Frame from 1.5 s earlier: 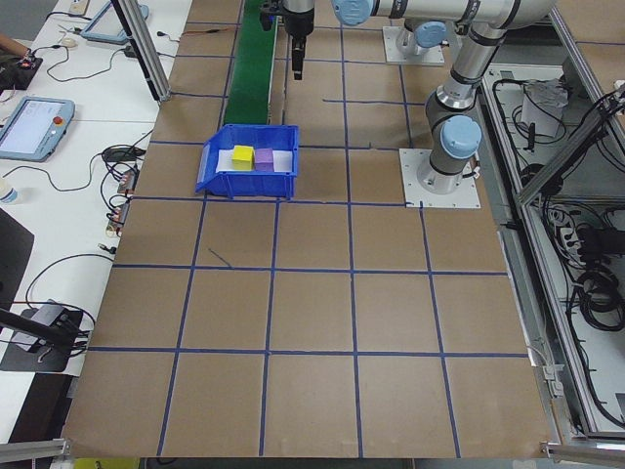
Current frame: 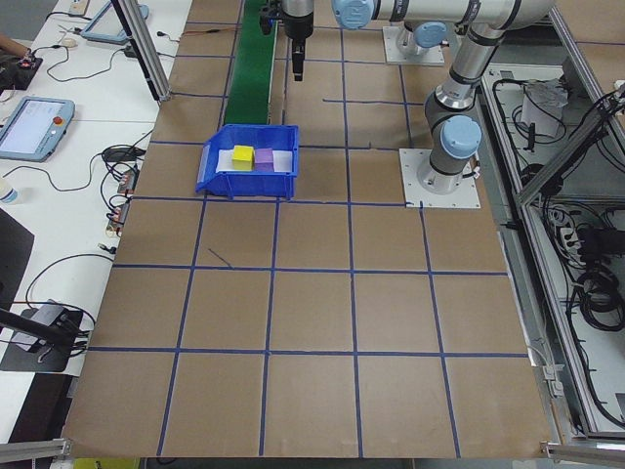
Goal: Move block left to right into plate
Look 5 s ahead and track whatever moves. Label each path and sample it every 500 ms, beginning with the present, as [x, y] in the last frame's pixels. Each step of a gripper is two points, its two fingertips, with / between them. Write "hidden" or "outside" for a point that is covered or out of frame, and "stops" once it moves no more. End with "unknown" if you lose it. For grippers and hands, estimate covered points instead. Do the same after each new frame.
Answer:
robot's left gripper: [299, 79]/[301, 58] [290, 88]/[292, 67] [261, 110]/[262, 89] [248, 130]/[250, 110] [254, 147]/[256, 126] [257, 157]/[258, 136] [259, 162]/[259, 141] [259, 163]/[259, 143] stops

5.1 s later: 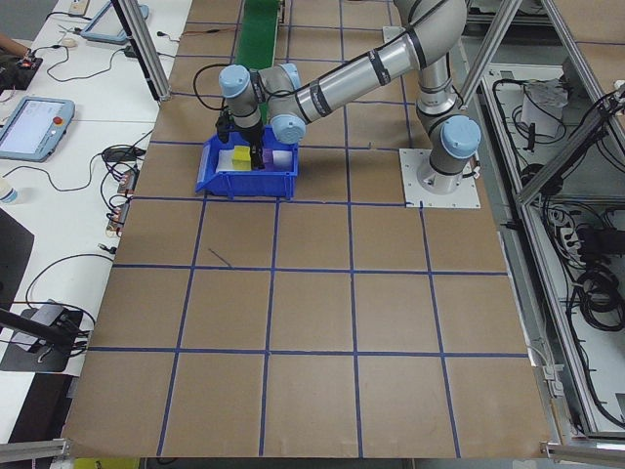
purple block: [264, 160] [264, 160] [264, 160] [264, 160] [264, 160] [263, 160] [263, 158] [263, 134] [259, 113] [253, 96] [250, 95]
robot's left gripper: [261, 166]/[260, 146] [262, 166]/[261, 146] [263, 166]/[263, 147] [263, 167]/[262, 147] [264, 164]/[261, 143] [267, 163]/[265, 152] [266, 158]/[266, 155] [267, 143]/[267, 140] [267, 105]/[267, 102] [259, 91]/[259, 88] [258, 96]/[258, 94]

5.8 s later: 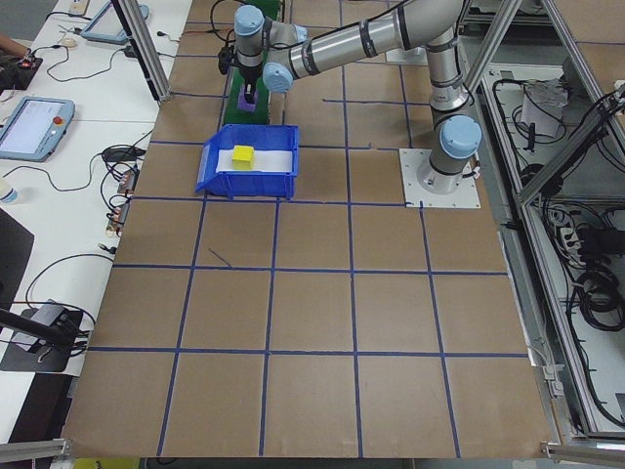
purple block: [247, 99] [248, 100] [249, 96] [249, 90] [250, 83] [251, 78] [252, 72] [252, 66] [253, 61] [254, 57] hidden
yellow block: [242, 158] [242, 158] [242, 158] [242, 158] [242, 158] [242, 158] [242, 158] [242, 159] [242, 159] [242, 157] [245, 136]
robot's left gripper: [250, 100]/[252, 90] [250, 101]/[254, 81] [255, 87]/[258, 67] [246, 114]/[250, 93] [230, 143]/[234, 122] [231, 154]/[235, 133] [232, 160]/[236, 138] [232, 163]/[236, 141] [235, 167]/[238, 145] [239, 164]/[240, 157] [238, 157]/[239, 151]
robot's right gripper: outside outside outside outside outside outside outside outside [293, 10]/outside [277, 16]/[282, 4] [260, 15]/[267, 7]

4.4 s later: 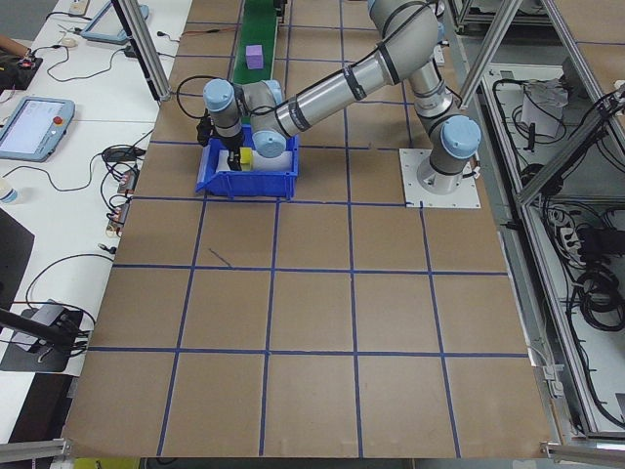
yellow block: [241, 159] [245, 138] [248, 118] [252, 97] [251, 97] [249, 98] [248, 99] [248, 92] [249, 86] [250, 80] [251, 74]
robot's left gripper: [239, 165]/[240, 155] [238, 159]/[239, 153] [241, 128]/[242, 122] [250, 98]/[251, 92] [252, 91]/[254, 86] [242, 102]/[246, 87] [246, 104]/[249, 87] [261, 88]/[264, 70] [288, 78]/[291, 59] [287, 72]/[290, 54] [293, 70]/[295, 51]
robot's right gripper: [279, 17]/[285, 5] [261, 15]/[267, 6] [256, 18]/[261, 11] [257, 28]/[260, 20] [258, 35]/[258, 28] [260, 38]/[259, 34] [261, 13]/[262, 9] outside outside outside outside

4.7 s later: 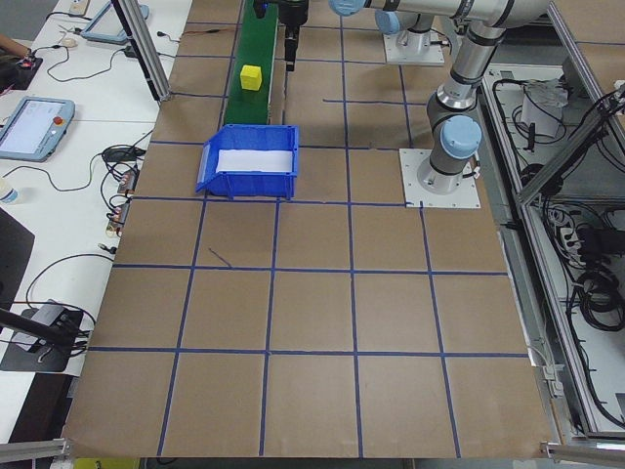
yellow block: [251, 77] [252, 72] [252, 66] [253, 60] [254, 55] [255, 52] [257, 35] hidden hidden hidden hidden
robot's right gripper: outside outside outside [260, 23]/[269, 14] [241, 40]/[253, 37] [248, 54]/[257, 50] [255, 49]/[258, 45] [268, 4]/outside outside outside outside

